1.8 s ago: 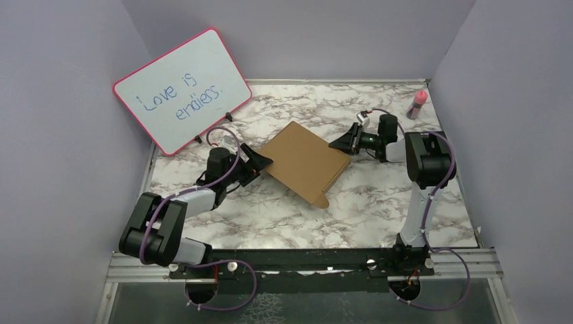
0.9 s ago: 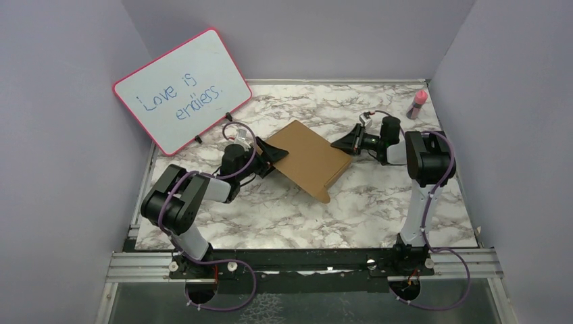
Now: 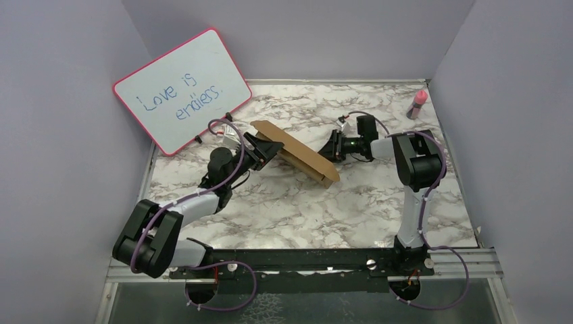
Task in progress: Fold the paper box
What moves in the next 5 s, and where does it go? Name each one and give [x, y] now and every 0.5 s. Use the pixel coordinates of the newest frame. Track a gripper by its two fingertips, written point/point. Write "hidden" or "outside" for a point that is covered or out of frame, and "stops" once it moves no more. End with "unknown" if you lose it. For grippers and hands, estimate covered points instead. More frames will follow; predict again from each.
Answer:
brown cardboard box: [296, 153] [301, 151] [302, 152] [296, 156] [288, 165] [281, 174] [280, 181] [278, 188] [278, 190] [284, 186] [294, 177]
robot's left gripper: [276, 151]/[283, 143] [277, 147]/[286, 139] [281, 140]/[290, 132] [275, 146]/[285, 138] [259, 139]/[272, 130] [252, 138]/[266, 129] [251, 145]/[265, 135] [242, 170]/[256, 159] [237, 185]/[251, 172] [239, 181]/[252, 170] [245, 167]/[256, 157]
robot's right gripper: [315, 156]/[318, 158] [316, 137]/[323, 140] [312, 139]/[316, 141] [295, 142]/[297, 141] [299, 136]/[306, 135] [301, 135]/[307, 135] [305, 155]/[313, 157] [302, 162]/[307, 164] [299, 168]/[302, 169] [305, 164]/[306, 166] [309, 160]/[310, 162]

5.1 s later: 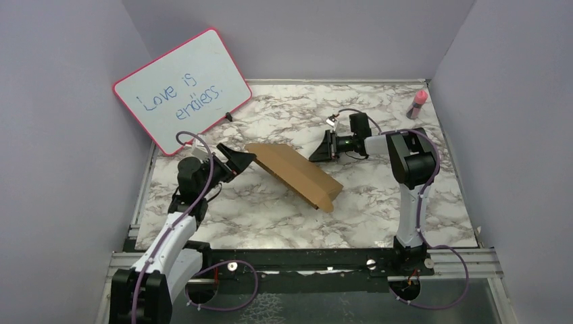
brown cardboard box: [296, 175] [294, 179] [296, 175] [294, 164] [296, 161] [297, 162] [298, 160] stops
robot's left gripper: [243, 163]/[254, 154] [249, 168]/[259, 159] [261, 163]/[271, 156] [271, 151]/[277, 146] [273, 156]/[279, 151] [272, 157]/[279, 150] [269, 151]/[278, 144] [267, 151]/[278, 143] [246, 131]/[264, 124] [246, 120]/[266, 121] [257, 124]/[273, 126]
robot's right gripper: [309, 160]/[311, 161] [309, 162]/[311, 163] [309, 158]/[311, 160] [303, 158]/[306, 159] [298, 154]/[302, 154] [303, 145]/[310, 143] [307, 130]/[318, 127] [310, 126]/[322, 122] [320, 123]/[336, 118] [336, 127]/[356, 120] [339, 156]/[358, 148]

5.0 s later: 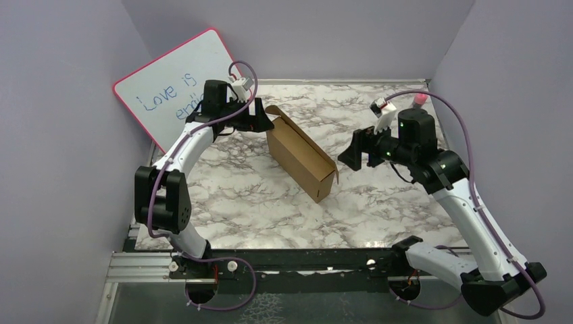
brown cardboard box: [301, 158] [301, 158] [300, 156] [296, 153] [289, 149] [282, 146] [279, 145] stops
robot's left gripper: [257, 123]/[273, 125] [263, 126]/[277, 127] [271, 129]/[281, 129] [260, 137]/[271, 135] [253, 144]/[266, 140] [241, 134]/[260, 130] [220, 113]/[243, 115] [228, 106]/[245, 112] [237, 114]/[241, 115] [240, 117]/[240, 117] [241, 117]/[241, 117]
robot's right gripper: [339, 156]/[358, 148] [328, 172]/[340, 165] [333, 166]/[335, 165] [330, 151]/[332, 150] [324, 134]/[326, 132] [317, 135]/[319, 134] [314, 136]/[316, 134] stops

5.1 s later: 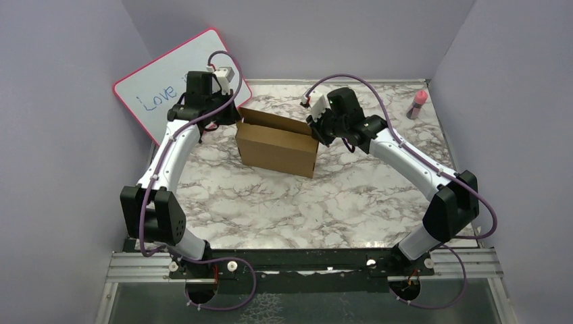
brown cardboard box: [277, 145] [280, 146] [281, 147] [282, 147] [283, 146] [287, 147] [289, 147] [290, 149] [290, 151] stops
robot's left gripper: [241, 117]/[241, 117] [244, 119]/[244, 119] [245, 120]/[245, 120] [245, 120]/[245, 120] [246, 121]/[246, 121] [249, 126]/[249, 126] [250, 127]/[250, 127] [251, 131]/[251, 131] [253, 134]/[253, 134] [253, 138]/[253, 138] [253, 141]/[253, 141]
robot's right gripper: [312, 136]/[313, 134] [308, 139]/[315, 132] [319, 136]/[330, 129] [326, 142]/[326, 142] [326, 138]/[326, 138] [329, 135]/[329, 135] [330, 134]/[330, 134] [331, 137]/[331, 137] [331, 138]/[331, 138] stops

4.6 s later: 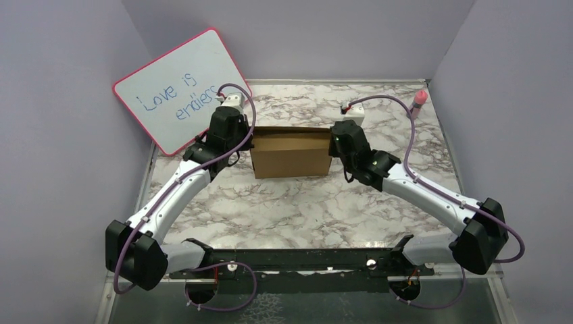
robot's left gripper: [253, 137]/[253, 137] [253, 142]/[253, 142] [251, 144]/[256, 143] [245, 147]/[253, 147] [241, 135]/[249, 135] [248, 132]/[250, 132] [252, 135]/[252, 135] [253, 138]/[253, 138] [253, 143]/[253, 143] [254, 146]/[254, 146] [241, 152]/[257, 152]
robot's right gripper: [332, 139]/[332, 139] [331, 141]/[333, 142] [326, 144]/[336, 144] [327, 139]/[341, 138] [331, 136]/[339, 135] [334, 135]/[335, 134] [333, 140]/[333, 140] [332, 143]/[332, 143] [331, 140]/[339, 139] [331, 124]/[340, 124] [333, 123]/[342, 123]

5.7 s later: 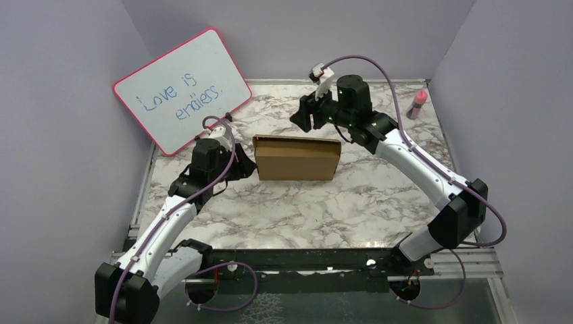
robot's left gripper: [245, 165]/[256, 164] [251, 164]/[260, 163] [253, 162]/[262, 161] [255, 162]/[263, 161] [257, 162]/[263, 161] [260, 162]/[263, 161] [261, 160]/[264, 159] [260, 160]/[263, 159] [247, 155]/[254, 152] [244, 142]/[254, 137] [247, 126]/[261, 121]
robot's right gripper: [290, 118]/[302, 110] [271, 124]/[279, 109] [265, 148]/[268, 130] [263, 142]/[264, 131] [264, 136]/[264, 136] [268, 140]/[268, 140] [270, 142]/[270, 142] [268, 150]/[270, 143] [270, 158]/[278, 139] [278, 146]/[289, 130] [293, 129]/[314, 113]

